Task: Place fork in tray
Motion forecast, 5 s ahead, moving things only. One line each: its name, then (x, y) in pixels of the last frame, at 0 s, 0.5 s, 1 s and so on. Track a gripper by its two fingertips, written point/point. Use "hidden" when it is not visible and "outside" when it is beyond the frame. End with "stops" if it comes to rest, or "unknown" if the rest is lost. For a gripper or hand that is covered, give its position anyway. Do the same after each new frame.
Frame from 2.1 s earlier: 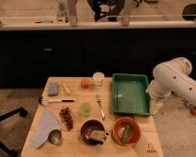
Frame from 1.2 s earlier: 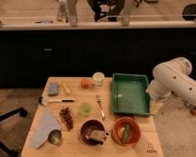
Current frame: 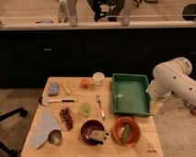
robot's right gripper: (152, 113)/(146, 91) (152, 113)/(146, 91) (152, 113)/(146, 91) (152, 113)/(146, 91) (152, 113)/(146, 91) (152, 113)/(146, 91) (152, 113)/(146, 91) (152, 113)/(146, 91) (151, 114)/(145, 92) (137, 113)/(131, 92) (131, 110)/(127, 91)

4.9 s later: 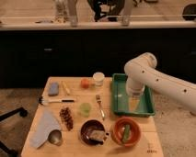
robot's right gripper: (131, 111)/(127, 91) (131, 110)/(126, 90) (123, 109)/(122, 91) (115, 103)/(123, 87) (109, 103)/(122, 91) (109, 103)/(122, 91) (101, 102)/(118, 94) (97, 102)/(116, 97) (94, 106)/(113, 97) (94, 104)/(112, 97) (92, 103)/(109, 95)

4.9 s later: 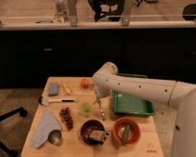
robot's right gripper: (92, 103)/(110, 95) (90, 103)/(107, 95) (89, 103)/(105, 94) (89, 103)/(106, 94) (88, 102)/(104, 94) (86, 101)/(103, 93) (85, 101)/(101, 93) (86, 101)/(101, 94) (89, 100)/(104, 94) (88, 101)/(103, 95) (88, 101)/(103, 96)

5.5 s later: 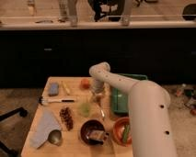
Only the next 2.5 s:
silver metal fork: (100, 107) (96, 106) (97, 107) (98, 107) (96, 105) (96, 104)
robot's right gripper: (89, 101)/(102, 96) (94, 99)/(98, 98) (96, 99)/(97, 98) (97, 98)/(98, 98) (96, 96)/(97, 96) (95, 95)/(96, 94)

